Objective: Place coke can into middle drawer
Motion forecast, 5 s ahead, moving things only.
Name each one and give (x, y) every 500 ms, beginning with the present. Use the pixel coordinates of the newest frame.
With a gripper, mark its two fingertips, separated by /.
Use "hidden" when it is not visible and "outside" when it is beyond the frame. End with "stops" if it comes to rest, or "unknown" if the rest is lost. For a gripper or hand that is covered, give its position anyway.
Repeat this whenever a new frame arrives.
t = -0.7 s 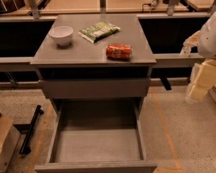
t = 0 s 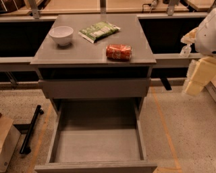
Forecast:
robot gripper: (188, 94)/(182, 40) (171, 87)/(167, 35) (162, 85)/(160, 35) (155, 82)/(156, 35) (142, 73)/(148, 33) (138, 67)/(145, 31) (136, 68)/(145, 34) (127, 64)/(136, 33) (119, 61)/(128, 34) (115, 59)/(121, 41) (115, 58)/(118, 45)

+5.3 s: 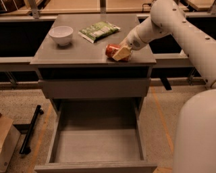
red coke can: (118, 53) (119, 54) (126, 58) (130, 68) (125, 87) (123, 91) (116, 102) (107, 120) (99, 138) (99, 139) (99, 140)
robot gripper: (115, 58)/(118, 46) (116, 60)/(119, 47) (122, 65)/(125, 51) (126, 75)/(129, 60) (123, 94)/(124, 79) (120, 98)/(122, 83) (113, 109)/(114, 95) (104, 126)/(106, 113) (97, 143)/(99, 130) (97, 144)/(98, 132) (97, 145)/(99, 132)

